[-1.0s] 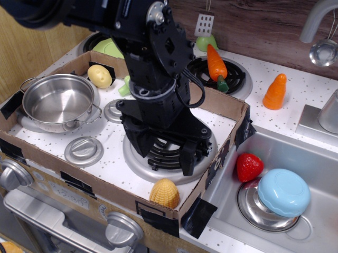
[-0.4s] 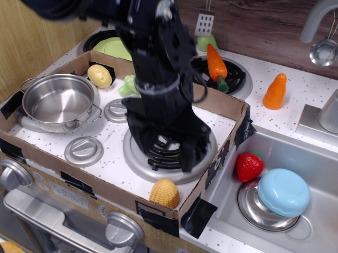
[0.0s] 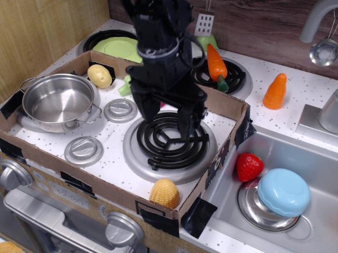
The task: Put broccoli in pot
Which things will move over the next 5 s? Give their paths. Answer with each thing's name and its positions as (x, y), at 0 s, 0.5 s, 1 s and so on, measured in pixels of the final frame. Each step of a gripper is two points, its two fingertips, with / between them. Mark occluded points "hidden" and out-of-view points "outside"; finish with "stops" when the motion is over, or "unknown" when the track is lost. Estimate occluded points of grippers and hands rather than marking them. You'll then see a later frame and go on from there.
light green toy broccoli: (131, 85) (131, 85) (131, 85) (131, 85) (131, 85) (131, 85) (131, 85) (133, 85) (133, 86) (126, 83) (112, 61)
dark red dome-shaped toy vegetable: (154, 93) (154, 93) (154, 93) (154, 93) (154, 93) (154, 93) (161, 95) stops
black robot gripper: (148, 121)/(186, 138) (145, 83)/(177, 99) (133, 67)/(161, 85) (110, 71)/(135, 88) (93, 75)/(118, 92) (99, 72)/(127, 84) (117, 77)/(147, 89) (121, 85)/(148, 95) (124, 89)/(144, 96) (118, 86)/(138, 95) (105, 65)/(126, 74)

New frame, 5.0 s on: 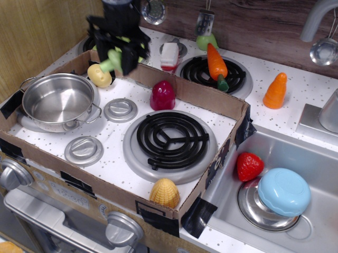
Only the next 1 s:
light green toy broccoli: (112, 61) (76, 61) (67, 77)
black robot gripper: (105, 65)/(126, 74) (68, 65)/(92, 75) (58, 82)/(83, 91)

